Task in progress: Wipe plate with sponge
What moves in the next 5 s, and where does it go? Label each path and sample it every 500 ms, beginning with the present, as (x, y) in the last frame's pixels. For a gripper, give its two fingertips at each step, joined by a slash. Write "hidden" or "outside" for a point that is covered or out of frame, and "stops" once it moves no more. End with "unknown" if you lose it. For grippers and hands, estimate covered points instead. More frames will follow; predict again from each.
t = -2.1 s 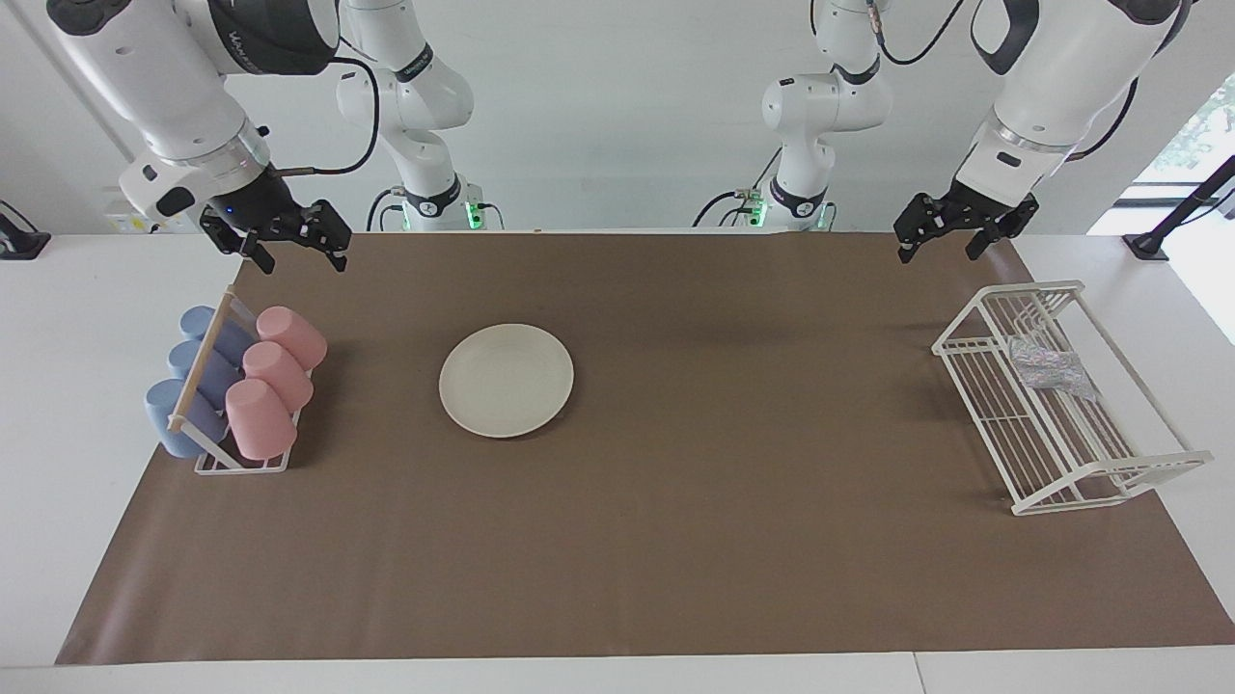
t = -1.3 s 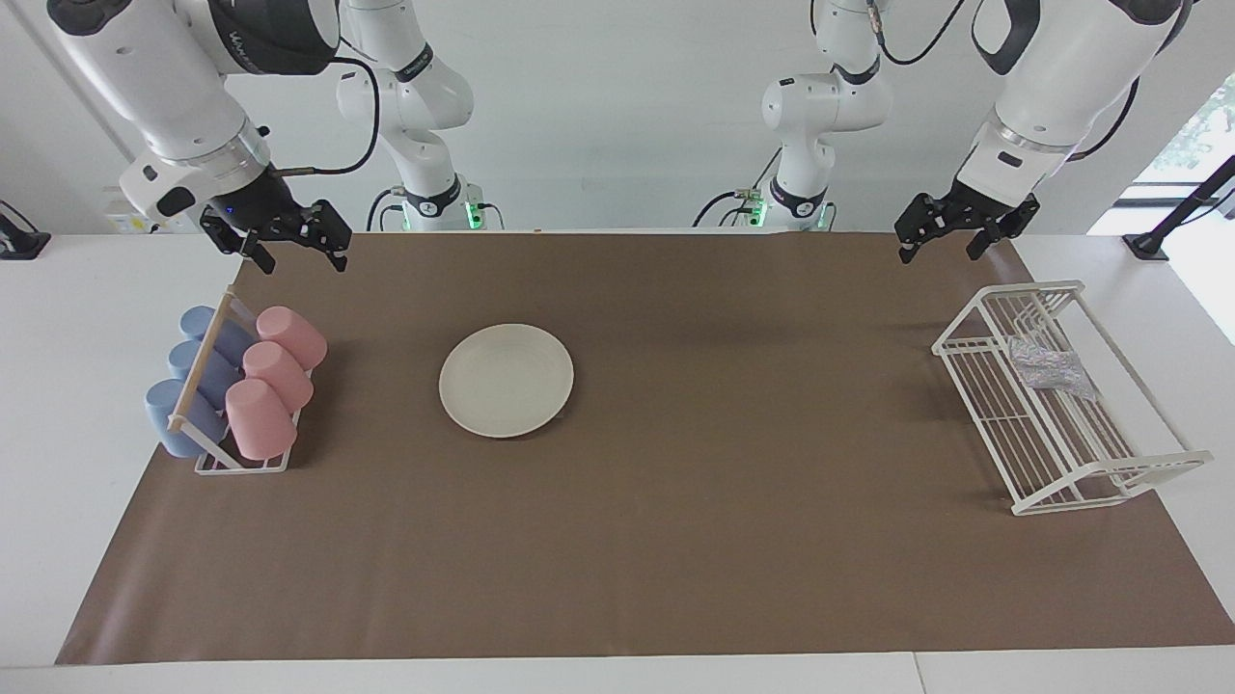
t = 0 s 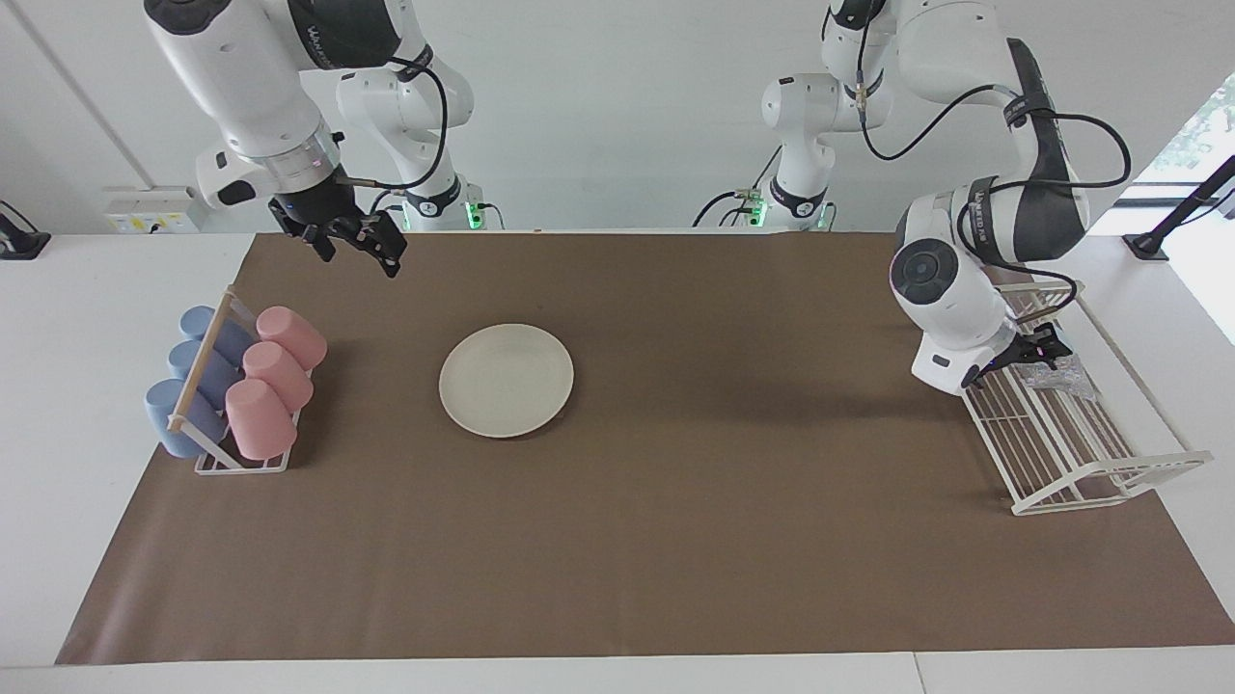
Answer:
silver mesh sponge: (1052, 368) (1052, 368) (1052, 368) (1053, 369) (1060, 375) (1066, 371) (1031, 357) (954, 337) (886, 317) (819, 302) (772, 295)
robot's left gripper: (984, 382)/(1052, 363) (998, 386)/(1062, 365) (999, 381)/(1055, 361) (1014, 378)/(1048, 365) (1034, 371)/(1037, 370) (1045, 368)/(1048, 367) (1022, 338)/(1026, 337) (934, 325)/(937, 324) (907, 307)/(907, 307) (841, 296)/(841, 296) (792, 291)/(791, 291)
robot's right gripper: (332, 258)/(392, 273) (395, 243)/(445, 271) (437, 235)/(474, 273) (470, 229)/(489, 273) (472, 233)/(488, 278) (495, 229)/(512, 273) (540, 225)/(557, 271) (588, 240)/(600, 290) (614, 237)/(628, 288) (631, 245)/(643, 296) (660, 251)/(676, 297)

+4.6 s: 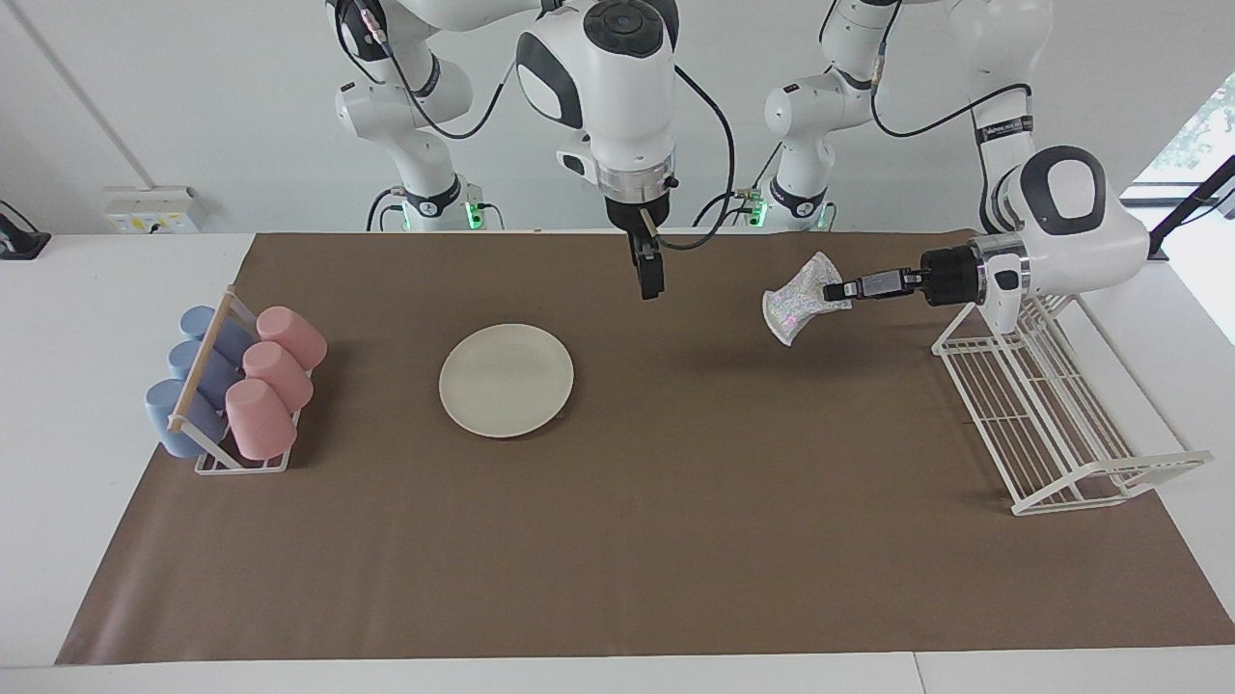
silver mesh sponge: (805, 299) (759, 294) (729, 291) (723, 289) (722, 289) (723, 288) (722, 287) (716, 292) (658, 312) (592, 340) (531, 365)
robot's left gripper: (829, 294)/(829, 294) (776, 288)/(776, 289) (746, 285)/(746, 286) (745, 284)/(744, 285) (744, 284)/(744, 285) (744, 283)/(743, 284) (742, 282)/(742, 283) (741, 272)/(738, 282) (766, 270)/(768, 293) (819, 281)/(845, 300) (854, 277)/(895, 290)
robot's right gripper: (637, 248)/(650, 297) (664, 250)/(680, 295) (679, 256)/(699, 298) (681, 259)/(701, 300) (696, 261)/(715, 301) (703, 282)/(712, 299) (707, 292)/(708, 294) (701, 298)/(702, 300) (654, 311)/(654, 313) (528, 372)/(529, 373) (521, 370)/(522, 372)

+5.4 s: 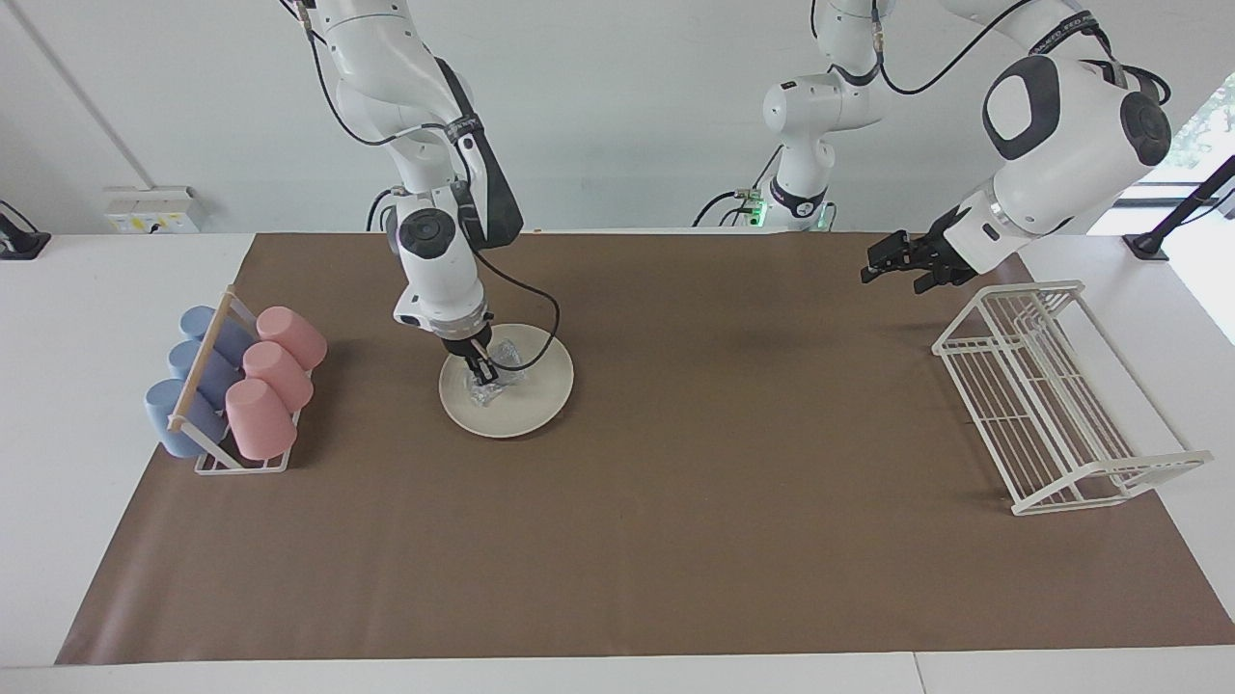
silver mesh sponge: (494, 372) (494, 372) (549, 358) (505, 376) (496, 379) (552, 357) (565, 350) (598, 312) (605, 279) stops
robot's left gripper: (868, 277)/(917, 287) (891, 273)/(943, 280) (898, 269)/(952, 275) (898, 269)/(952, 274) (898, 268)/(952, 274) (898, 268)/(952, 274) (898, 268)/(952, 274) (885, 265)/(926, 275) (815, 256)/(834, 277) (747, 243)/(751, 274) (655, 232)/(665, 268)
robot's right gripper: (482, 381)/(483, 383) (483, 383)/(484, 385) (540, 366)/(541, 368) (493, 384)/(494, 385) (485, 386)/(486, 388) (540, 366)/(541, 368) (550, 362)/(550, 364) (596, 313)/(597, 315) (590, 280)/(591, 282) stops

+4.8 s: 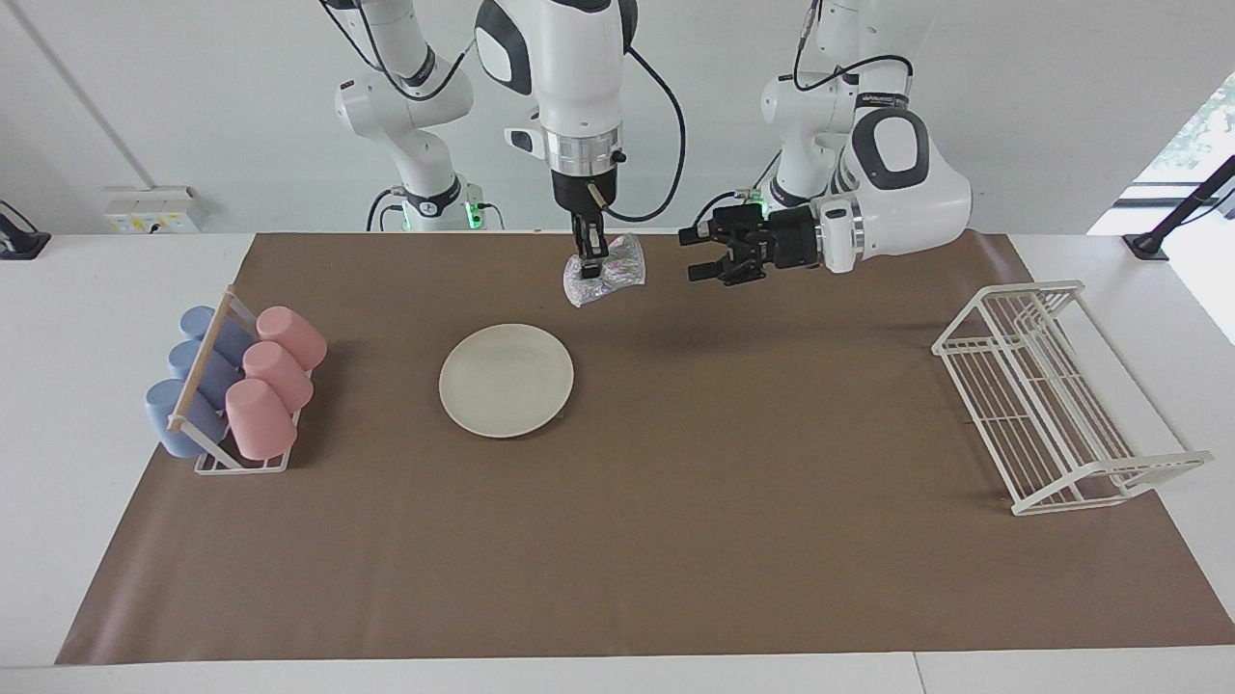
silver mesh sponge: (604, 270) (604, 270) (604, 271) (604, 273) (607, 275) (643, 294) (727, 322) (801, 333) (870, 323) (931, 320) (996, 336)
robot's left gripper: (684, 238)/(692, 272) (620, 227)/(634, 264) (611, 240)/(617, 256) (612, 247)/(613, 250) (613, 248)/(614, 250) (645, 270)/(646, 272) (727, 298)/(730, 299) (797, 309)/(801, 309) (860, 300)/(864, 299) (919, 288)/(923, 286) (983, 305)/(987, 302)
robot's right gripper: (589, 275)/(590, 277) (589, 275)/(590, 277) (589, 275)/(590, 277) (589, 276)/(589, 277) (547, 268)/(562, 299) (381, 270)/(434, 300) (251, 273)/(320, 284) stops

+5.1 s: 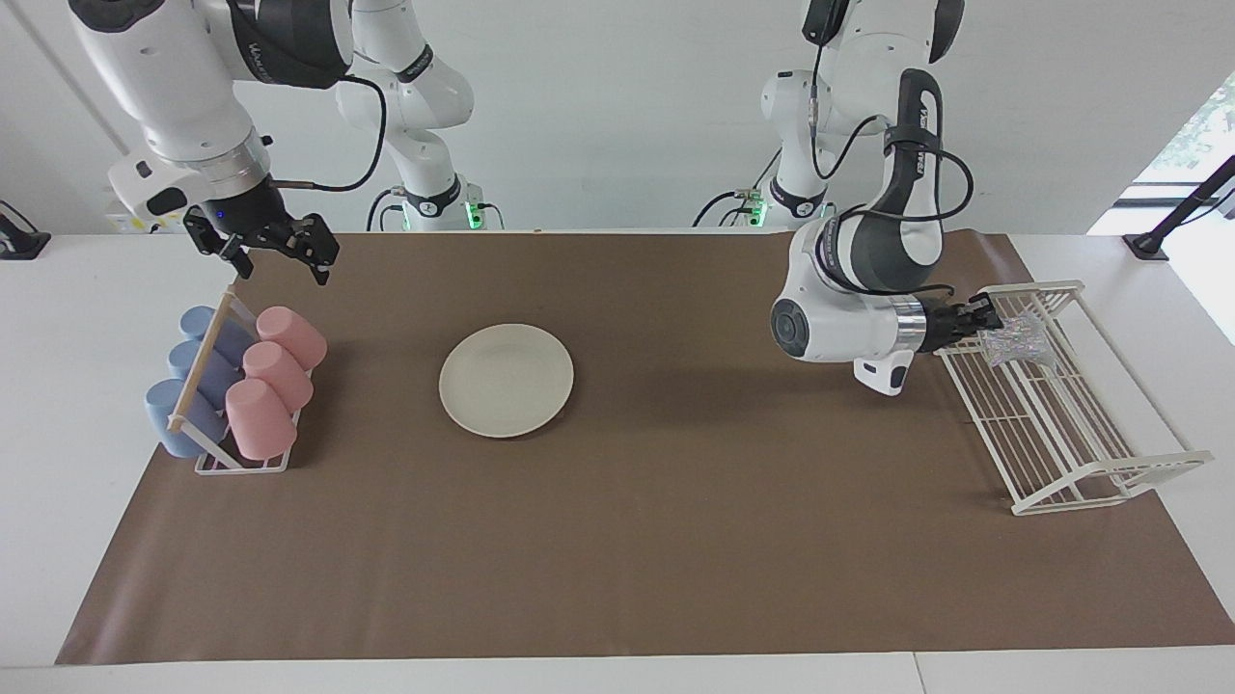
silver mesh sponge: (1015, 341) (1043, 362) (1048, 372) stops
robot's left gripper: (994, 322)/(998, 320) (1026, 347)/(1030, 345) (1027, 356)/(1031, 354) (1015, 364)/(1040, 352) (995, 372)/(1040, 350) (965, 367)/(1024, 336) (938, 344)/(997, 311) (946, 283)/(1002, 261) (922, 248)/(980, 235) (907, 252)/(965, 242) (905, 252)/(964, 242)

